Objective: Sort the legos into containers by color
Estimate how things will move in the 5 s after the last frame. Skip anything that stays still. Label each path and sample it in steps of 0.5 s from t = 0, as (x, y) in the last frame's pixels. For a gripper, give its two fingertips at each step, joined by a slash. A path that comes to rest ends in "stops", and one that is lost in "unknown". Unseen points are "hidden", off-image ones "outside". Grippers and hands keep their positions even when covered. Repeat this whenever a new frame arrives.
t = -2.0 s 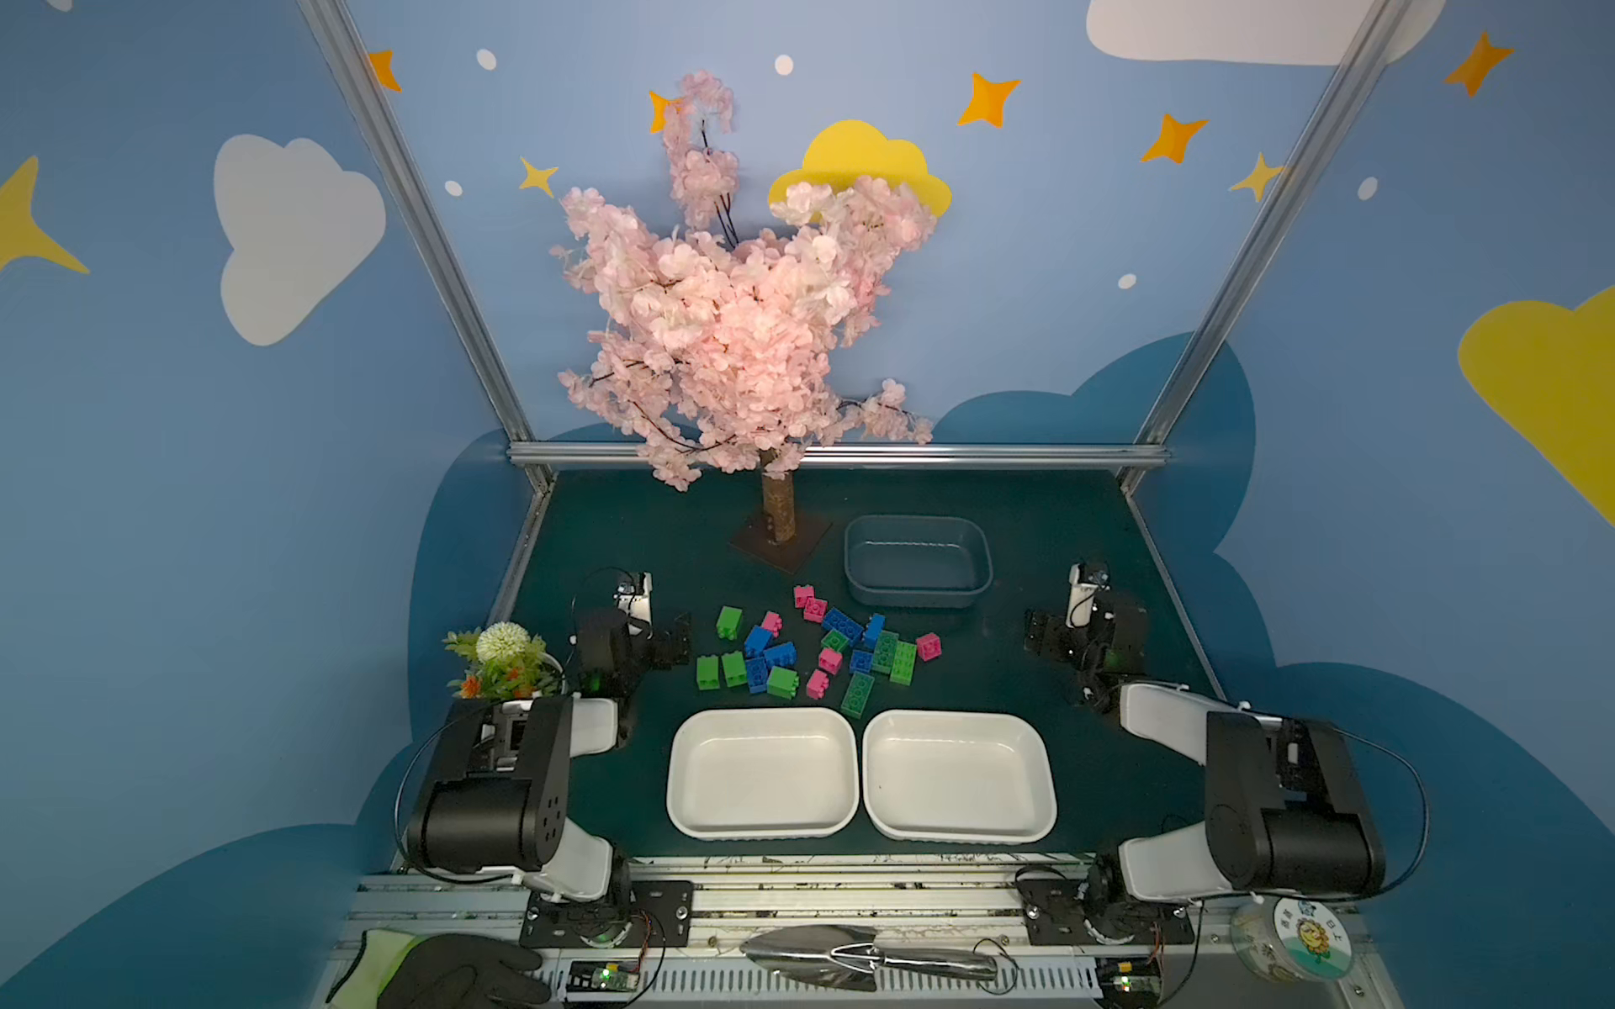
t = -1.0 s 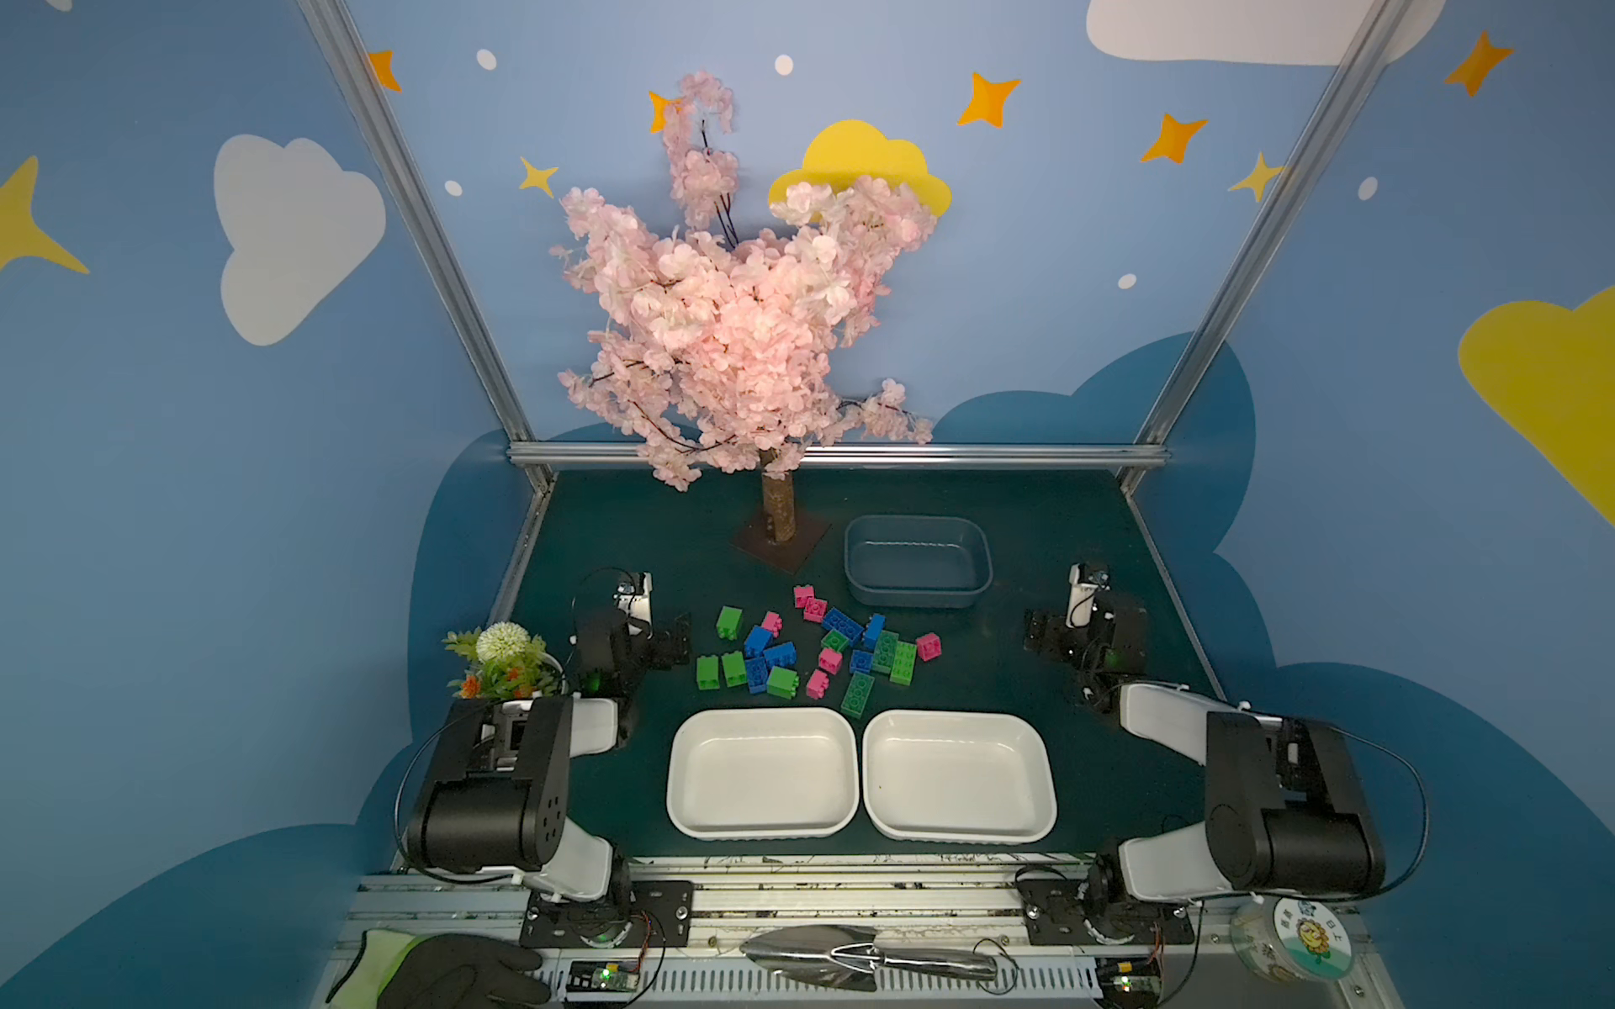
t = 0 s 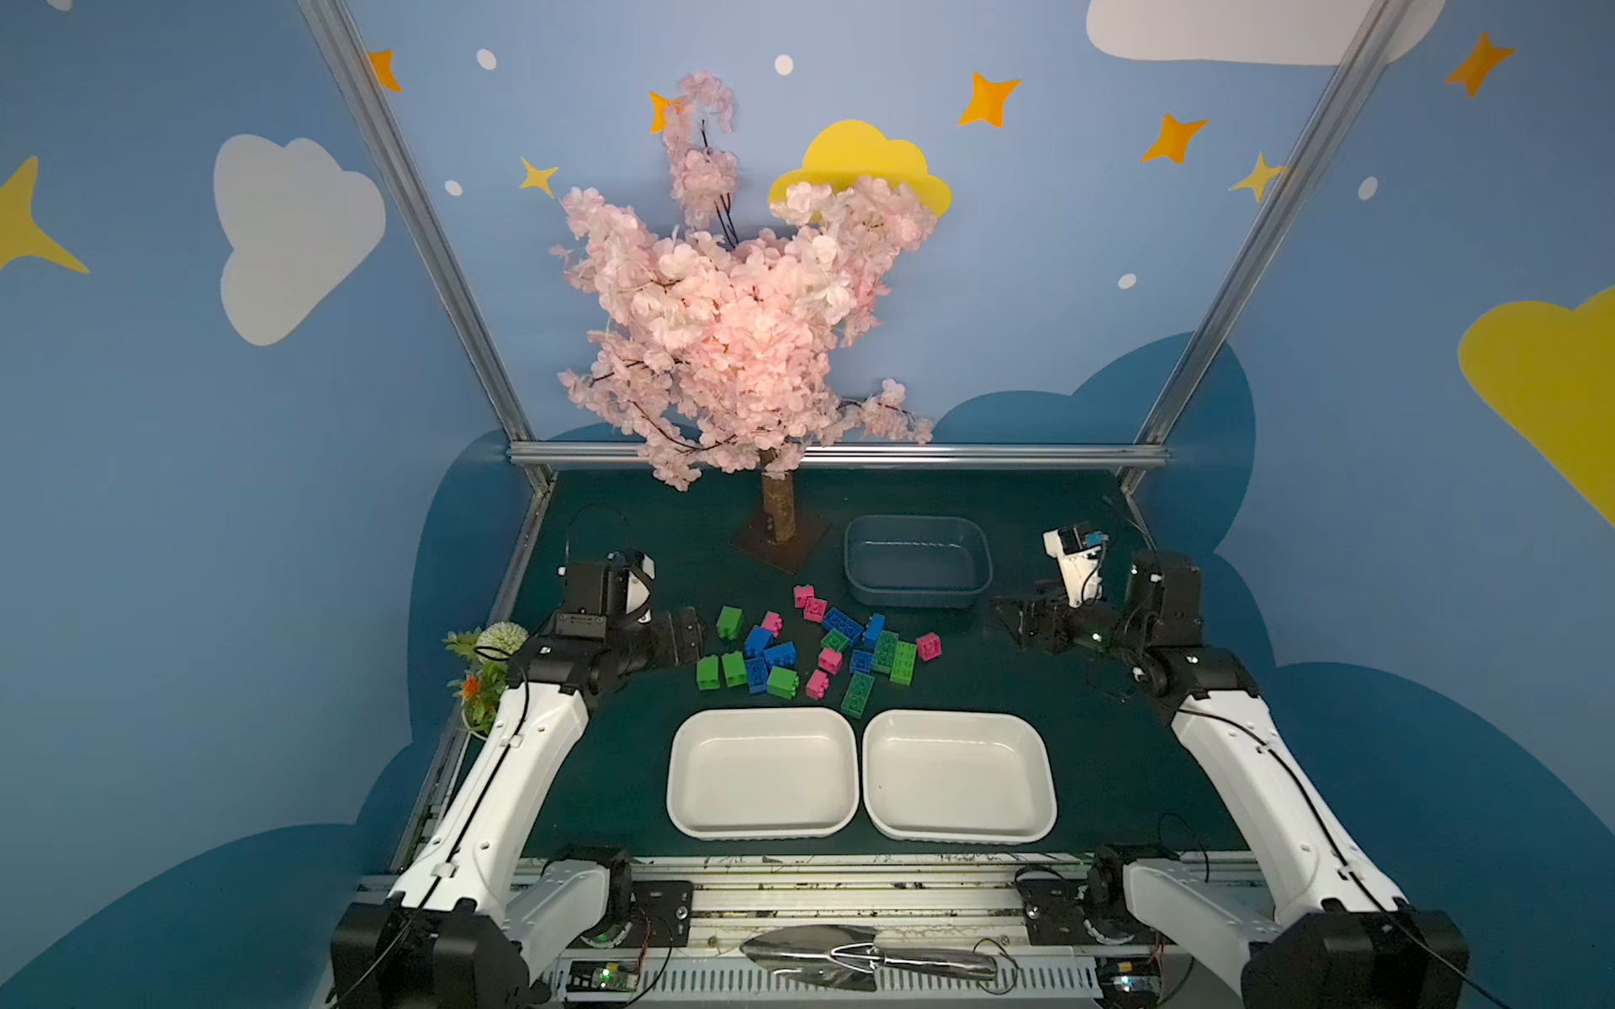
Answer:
green lego brick: (709, 671) (709, 671) hidden hidden hidden (714, 752) (712, 764) (724, 769) stops
left gripper: (699, 656)/(697, 613) (714, 684)/(714, 651) (691, 684)/(727, 681) (697, 679)/(724, 679) (691, 636)/(719, 636) (699, 757)/(732, 754) (694, 769)/(729, 764) (702, 676)/(744, 676) (709, 633)/(752, 633) stops
right gripper: (1002, 636)/(992, 603) (951, 666)/(939, 638) (956, 674)/(946, 643) (956, 671)/(946, 641) (954, 666)/(944, 638) (949, 661)/(939, 636) (954, 658)/(944, 631) stops

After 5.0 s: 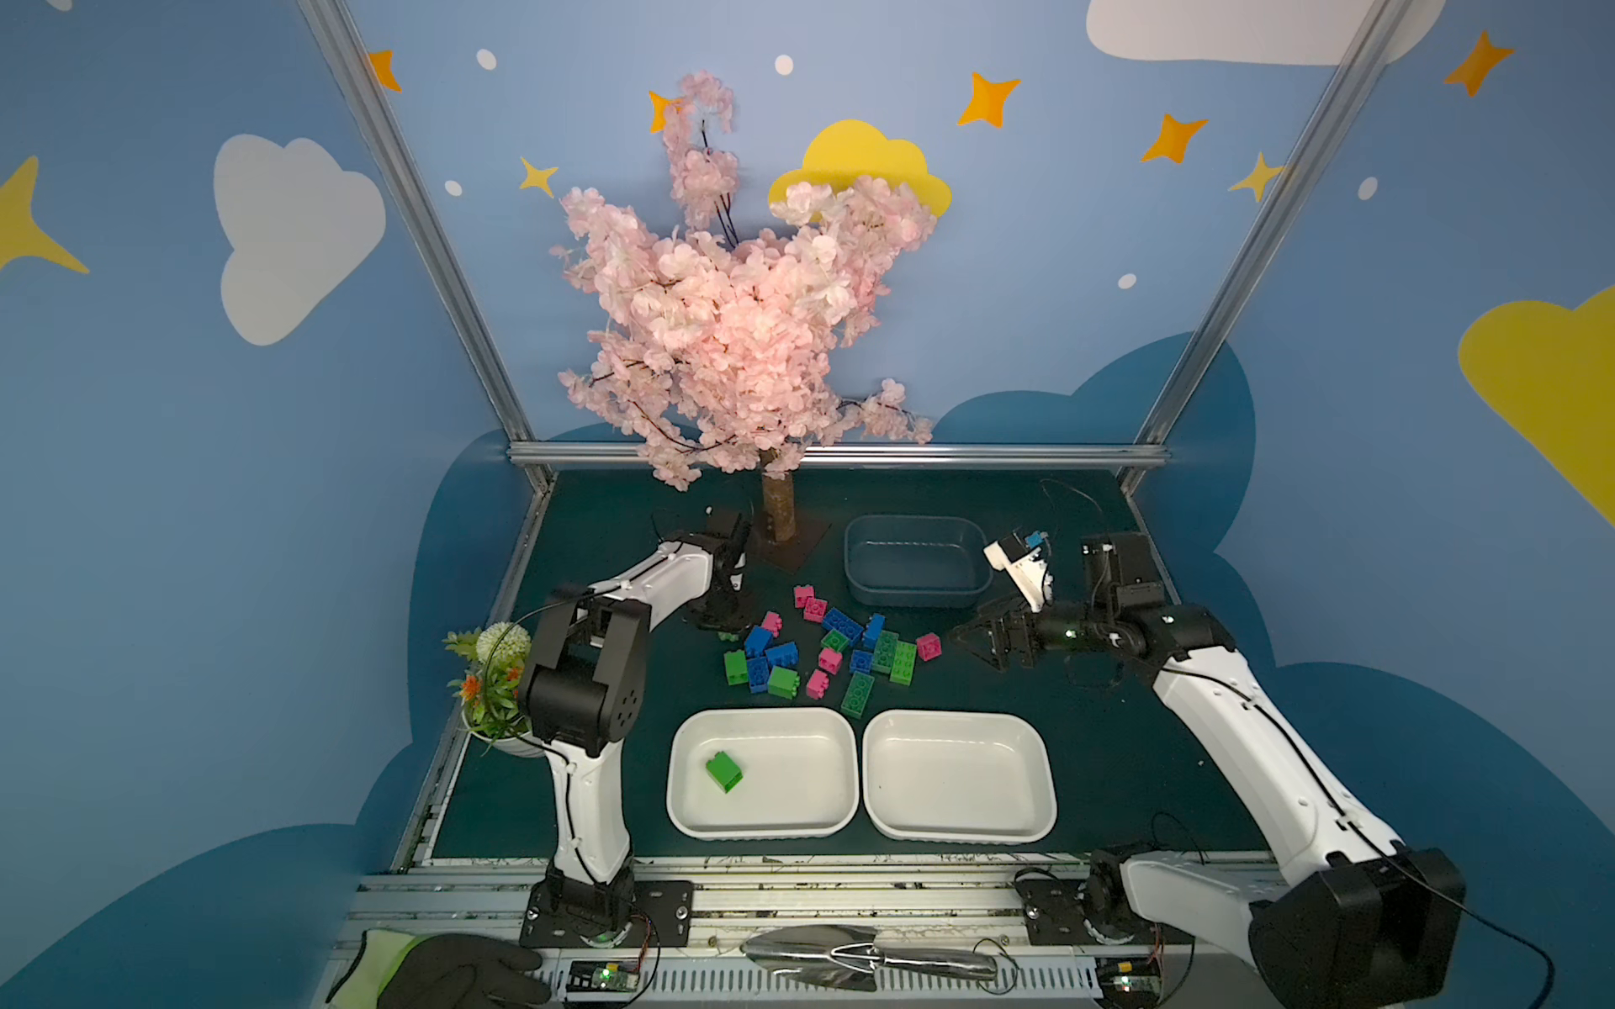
green lego brick: (729, 626) (740, 688) (751, 750) (734, 754) (737, 749) (737, 749) (737, 749) (737, 749) (737, 749) hidden (737, 749)
green lego brick: (734, 668) hidden hidden hidden (734, 668) (734, 668) (732, 668) (727, 668) hidden (727, 767) (715, 785)
left gripper: (714, 628)/(744, 631) (725, 689)/(755, 692) (736, 750)/(766, 753) (717, 754)/(755, 757) (710, 683)/(752, 683) (711, 670)/(751, 670) (709, 667)/(745, 667) (712, 671)/(742, 671) (713, 669)/(742, 669) (714, 744)/(744, 744) (701, 784)/(734, 784)

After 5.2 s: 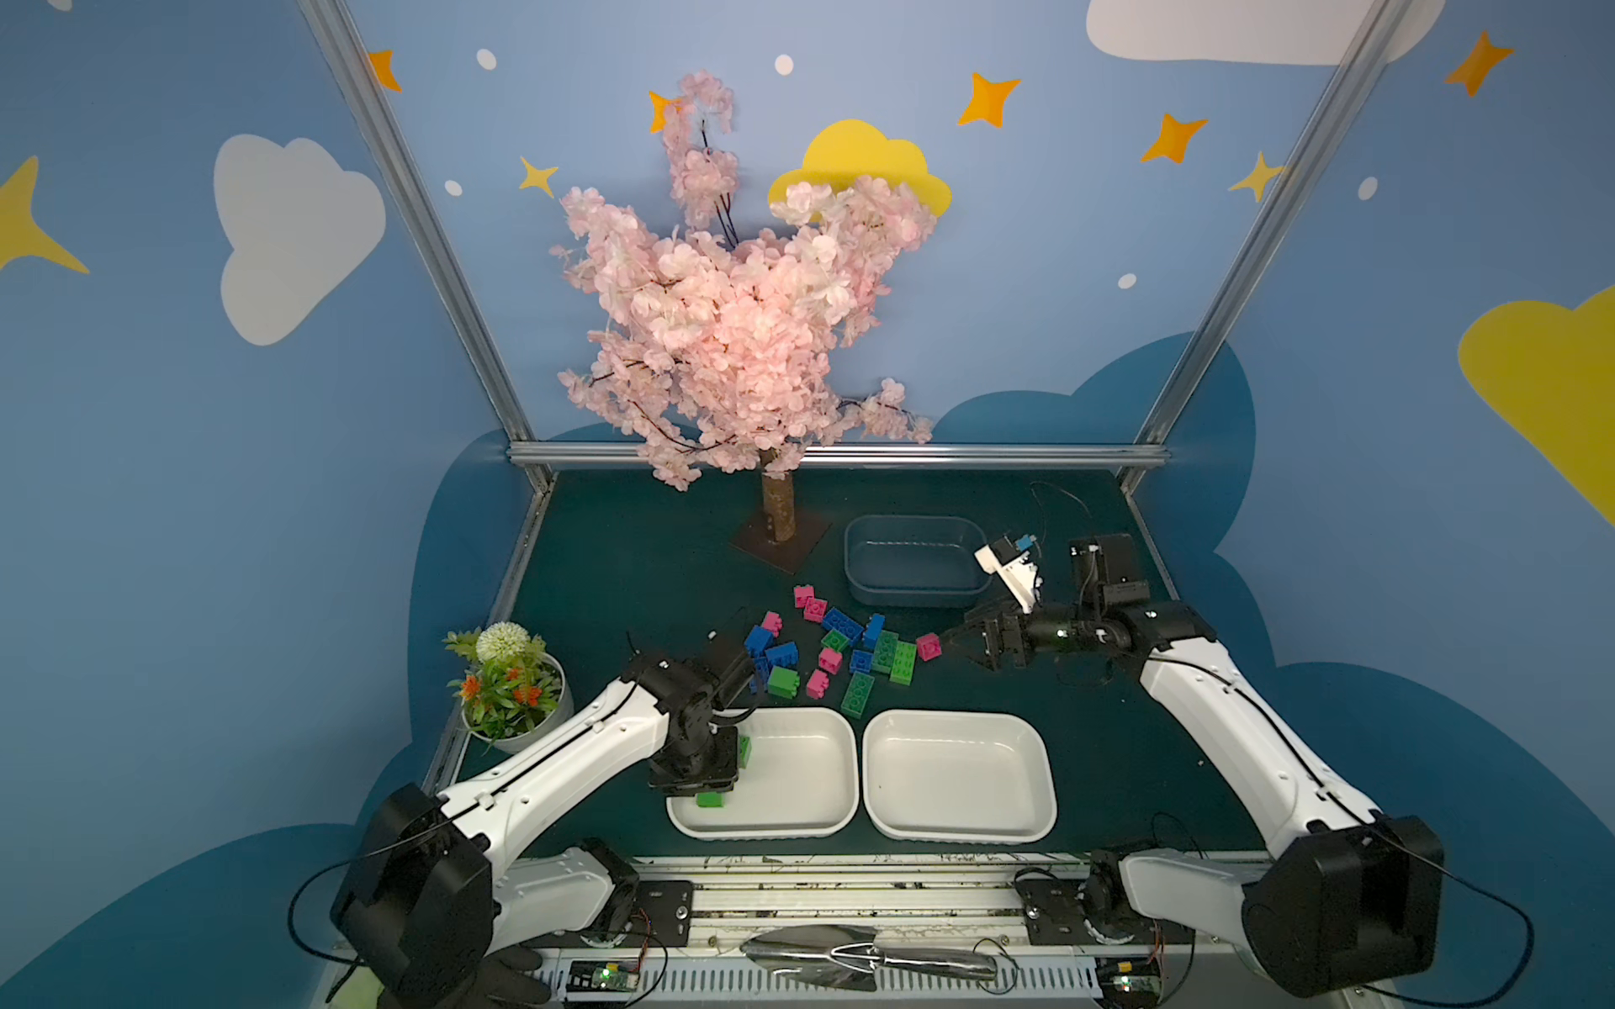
left gripper: (694, 792)/(729, 792) (708, 733)/(749, 733) (734, 676)/(770, 676) (740, 668)/(773, 668) (744, 671)/(776, 671) (746, 678)/(776, 678) (741, 679)/(769, 679) (739, 647)/(766, 648) (795, 594)/(821, 596) (860, 562)/(885, 562) (857, 559)/(885, 560)

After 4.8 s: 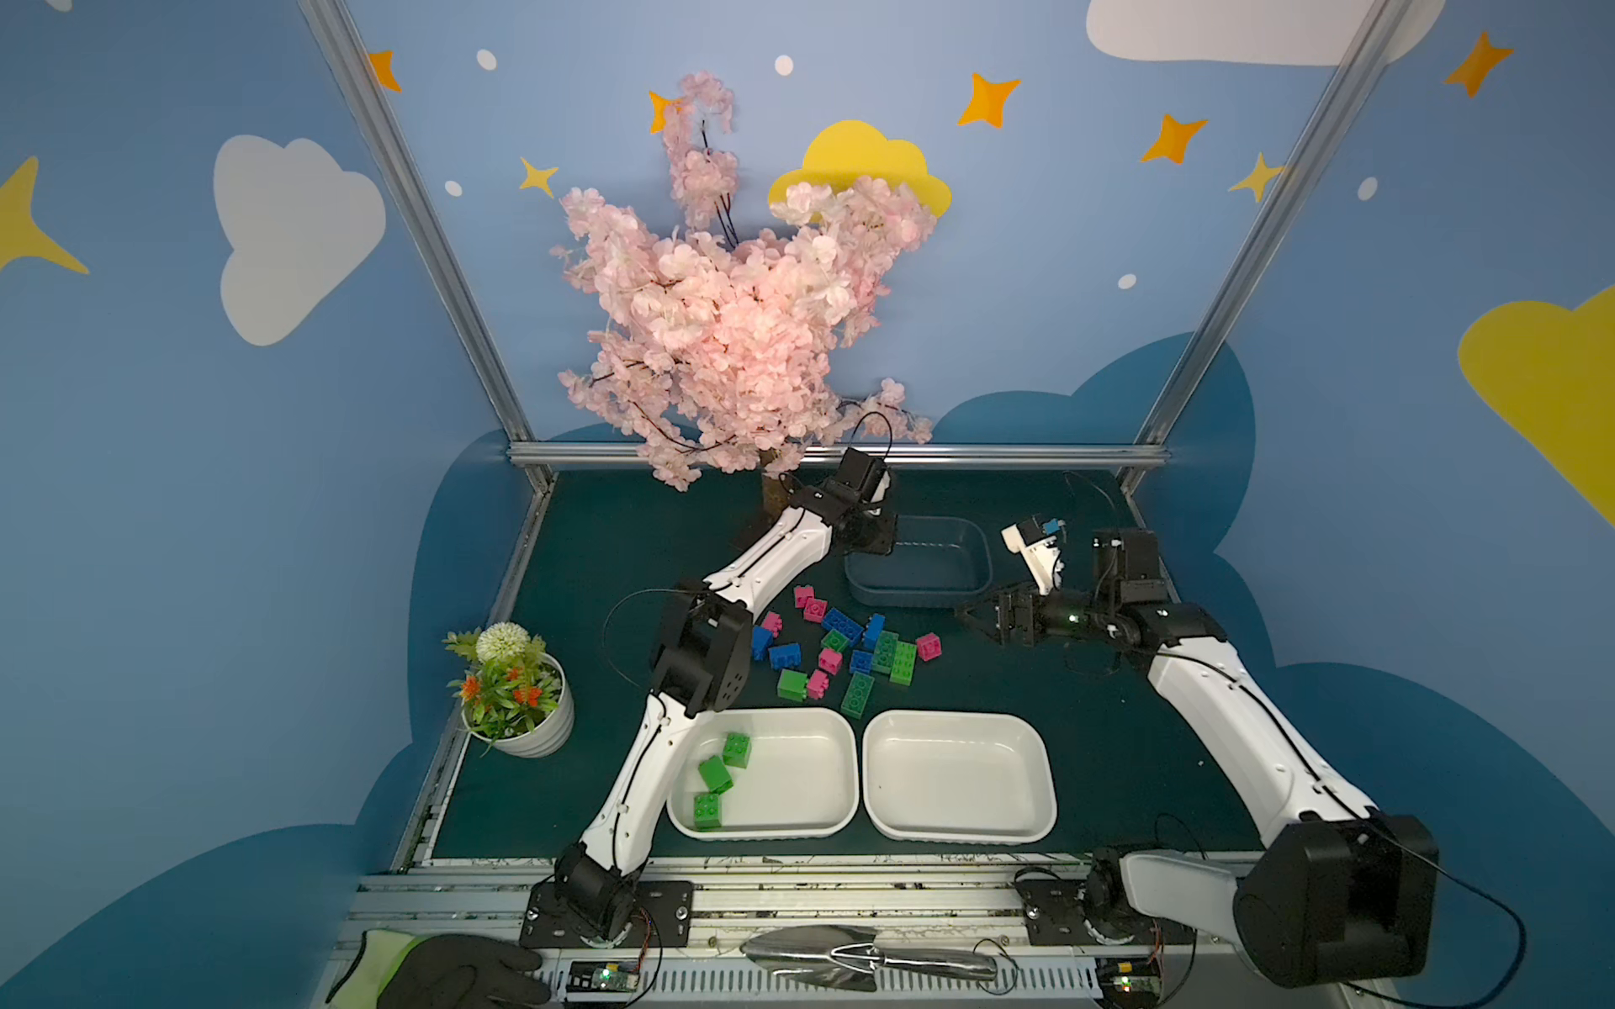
blue lego brick: (757, 643) (757, 643) (757, 643) (757, 643) hidden hidden hidden (865, 575) stops
left gripper: (871, 550)/(896, 550) (837, 572)/(868, 576) (771, 618)/(803, 623) (739, 641)/(772, 646) (744, 648)/(770, 653) (767, 605)/(792, 610) (853, 568)/(878, 573) (850, 555)/(886, 560) (792, 600)/(828, 605) (750, 633)/(785, 638) (761, 624)/(791, 627)

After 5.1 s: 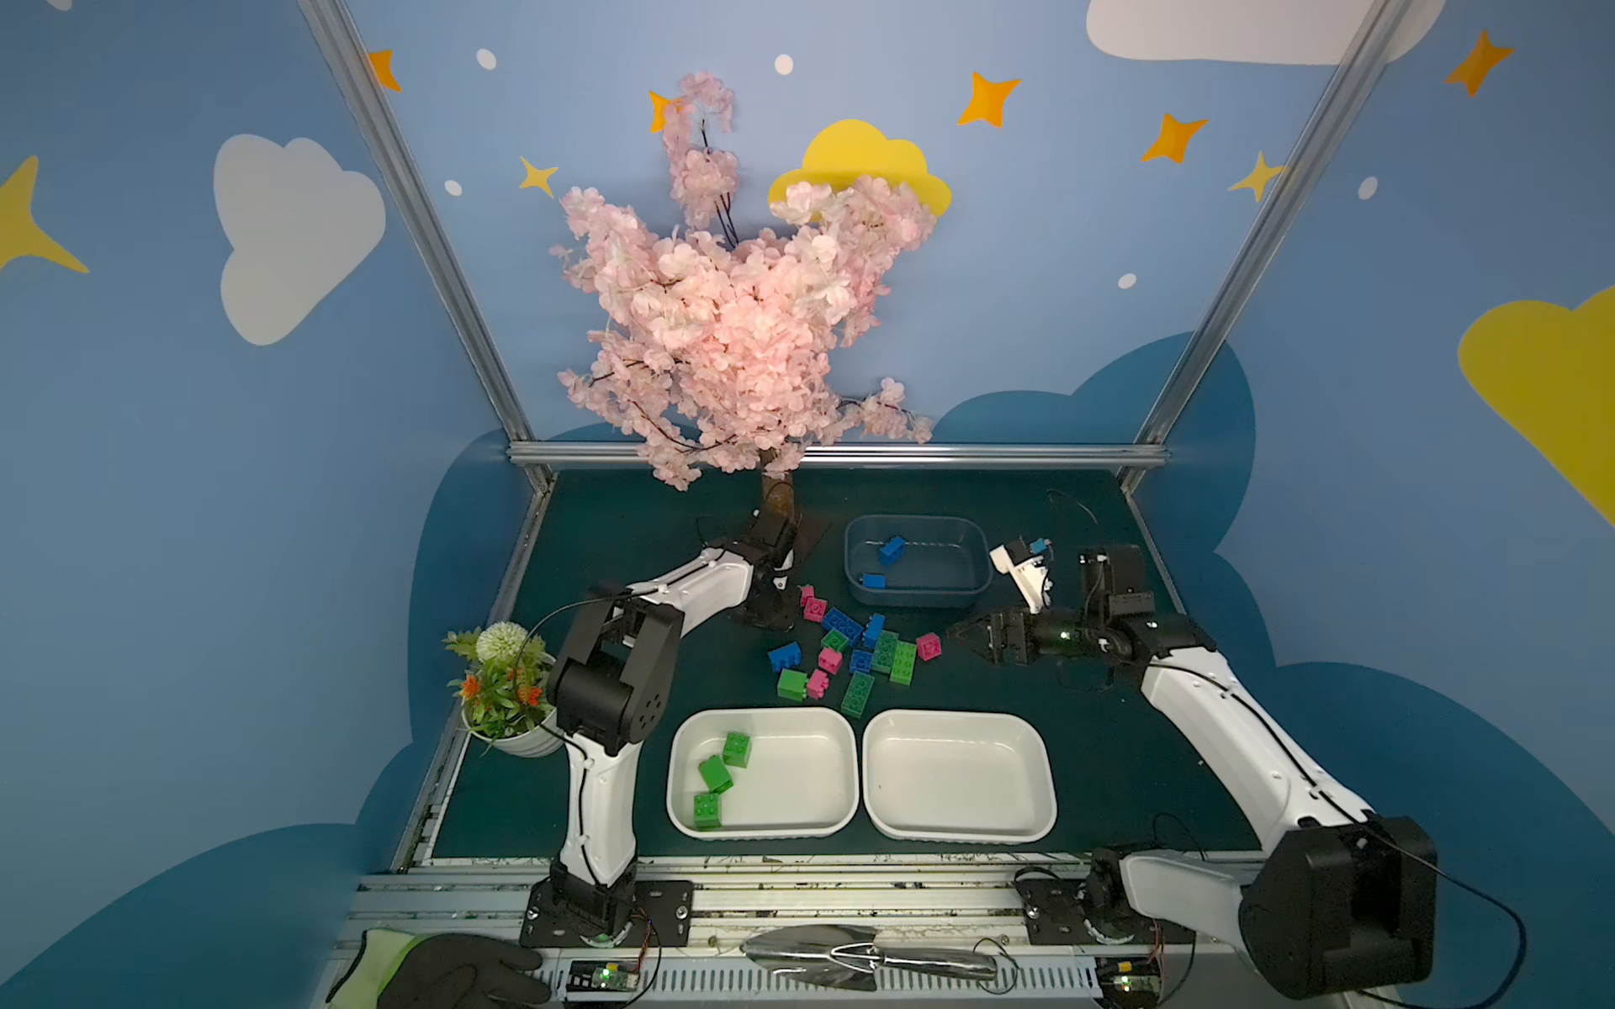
pink lego brick: hidden hidden hidden (908, 767) (916, 800) stops
left gripper: (762, 623)/(792, 626) (760, 618)/(785, 621) (836, 674)/(859, 677) (896, 754)/(921, 759) (827, 668)/(858, 676) (781, 658)/(814, 672) (768, 658)/(793, 669) (802, 618)/(828, 627) (840, 574)/(865, 582) (852, 563)/(880, 570) (843, 555)/(876, 563)

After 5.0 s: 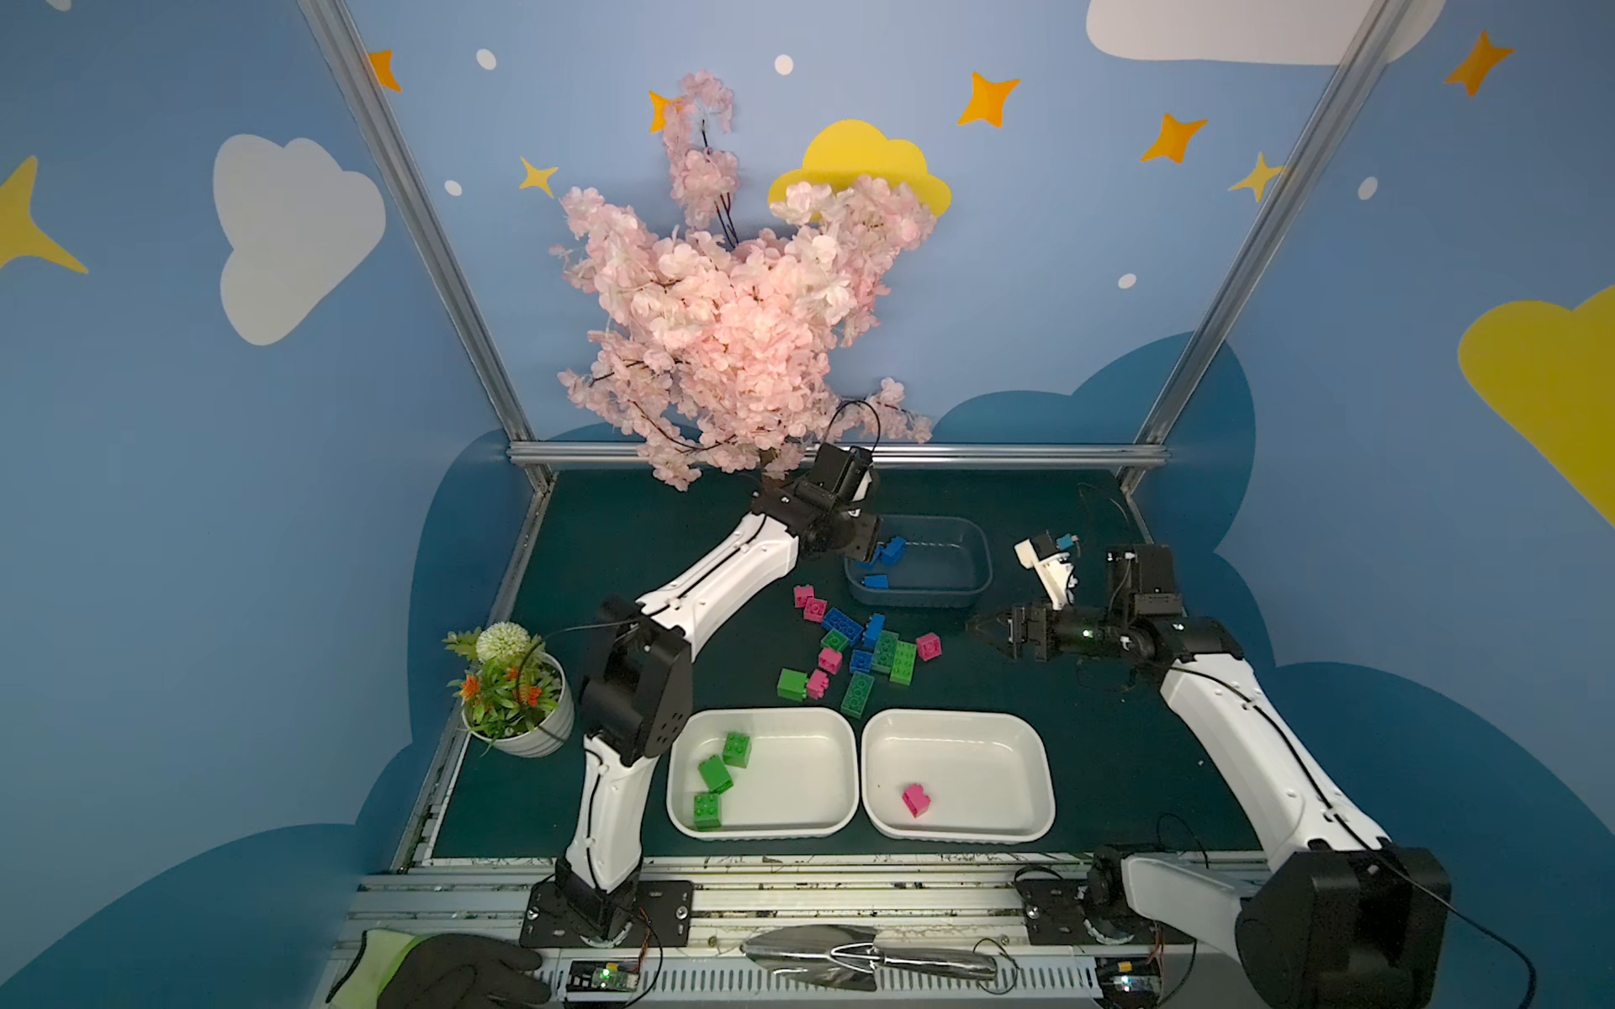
green lego brick: (792, 686) (792, 686) (792, 686) (791, 686) (786, 682) (779, 675) (777, 674) (777, 674) (780, 658) (774, 704) (767, 767)
left gripper: (843, 555)/(876, 563) (785, 638)/(820, 646) (772, 676)/(807, 684) (774, 684)/(806, 691) (772, 678)/(802, 686) (766, 669)/(796, 676) (760, 673)/(792, 662) (762, 681)/(792, 668) (767, 666)/(792, 653) (762, 706)/(788, 703) (757, 762)/(782, 769)

